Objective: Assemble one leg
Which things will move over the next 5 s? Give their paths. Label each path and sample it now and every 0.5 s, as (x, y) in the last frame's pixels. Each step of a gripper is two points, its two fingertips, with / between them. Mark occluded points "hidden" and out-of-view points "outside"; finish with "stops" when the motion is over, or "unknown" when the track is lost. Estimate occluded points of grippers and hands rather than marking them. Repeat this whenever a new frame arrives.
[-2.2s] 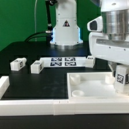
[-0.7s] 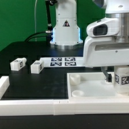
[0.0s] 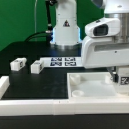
white table leg with tags: (124, 81) (122, 81) (121, 82) (122, 82) (123, 82) (123, 82) (123, 82) (122, 82) (121, 82) (122, 82) (124, 83)
gripper: (118, 81)/(128, 80) (118, 81)/(128, 82) (119, 81)/(126, 84) (117, 79)/(128, 86) (110, 82)/outside (110, 83)/outside (114, 83)/(128, 82) (116, 83)/(127, 83) (118, 82)/(128, 84) (121, 81)/(126, 85) (114, 80)/outside

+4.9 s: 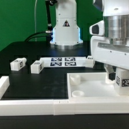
gripper: (116, 80)/outside (113, 82)/outside (113, 85)/outside (118, 85)/outside (118, 84)/(128, 86) (119, 83)/(126, 87) (115, 81)/outside (112, 82)/outside (110, 85)/outside (117, 85)/(128, 85) (118, 84)/(128, 85)

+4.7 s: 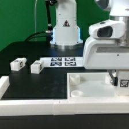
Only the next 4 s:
white table leg with tags: (124, 84) (123, 84) (123, 84) (123, 84) (123, 84) (123, 84) (120, 84) (118, 84) (114, 84)
white square tabletop: (98, 88) (98, 88) (98, 88) (98, 88) (98, 88) (98, 88) (96, 88) (95, 87) (92, 85)
gripper: (118, 85)/(128, 85) (117, 84)/(128, 86) (119, 83)/(125, 87) (114, 81)/outside (109, 82)/outside (107, 85)/outside (113, 85)/(125, 85) (114, 85)/(125, 85) (106, 83)/(116, 86)

